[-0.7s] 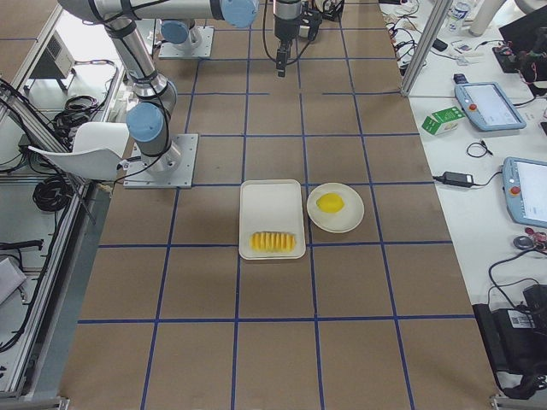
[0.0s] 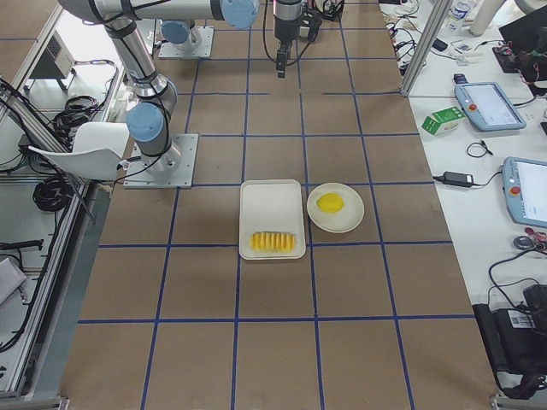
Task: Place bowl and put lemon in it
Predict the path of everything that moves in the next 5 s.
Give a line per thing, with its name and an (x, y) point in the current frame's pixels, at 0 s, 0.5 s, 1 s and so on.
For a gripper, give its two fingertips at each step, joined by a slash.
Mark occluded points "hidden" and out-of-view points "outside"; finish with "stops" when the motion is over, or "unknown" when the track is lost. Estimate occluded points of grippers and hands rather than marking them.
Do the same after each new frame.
yellow lemon: (330, 203) (330, 203) (330, 203) (330, 203) (330, 203) (330, 203) (329, 200) (328, 185) (329, 159) (329, 124) (326, 95)
white bowl: (306, 24) (306, 24) (306, 24) (306, 24) (306, 24) (304, 24) (303, 25) (306, 32) (305, 59) (304, 76) (304, 85)
right gripper: (281, 78)/(281, 70) (294, 113)/(295, 104) (307, 149)/(308, 139) (320, 177)/(321, 166) (334, 199)/(333, 188) (338, 208)/(336, 198) (336, 207)/(335, 197) (335, 192)/(334, 182) (334, 166)/(333, 157) (333, 132)/(332, 123) (328, 103)/(328, 94)
left gripper: outside outside (305, 15)/(305, 9) (304, 16)/(304, 11) (302, 20)/(302, 15) (302, 21)/(302, 17) (303, 20)/(303, 18) (306, 26)/(306, 23) (304, 52)/(304, 49) (303, 67)/(303, 63) (303, 62)/(303, 57)

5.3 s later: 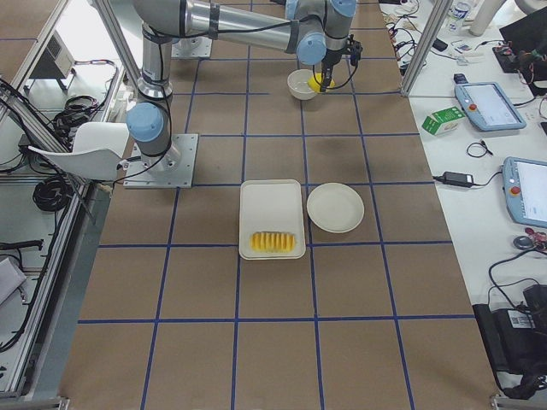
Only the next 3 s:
yellow lemon: (321, 83) (311, 69) (309, 73) (307, 78) (305, 83) stops
right gripper: (324, 91)/(324, 82) (314, 76)/(314, 68) (311, 80)/(311, 72) (309, 85)/(309, 77) (308, 89)/(308, 82) (310, 78)/(310, 70) (312, 68)/(312, 61)

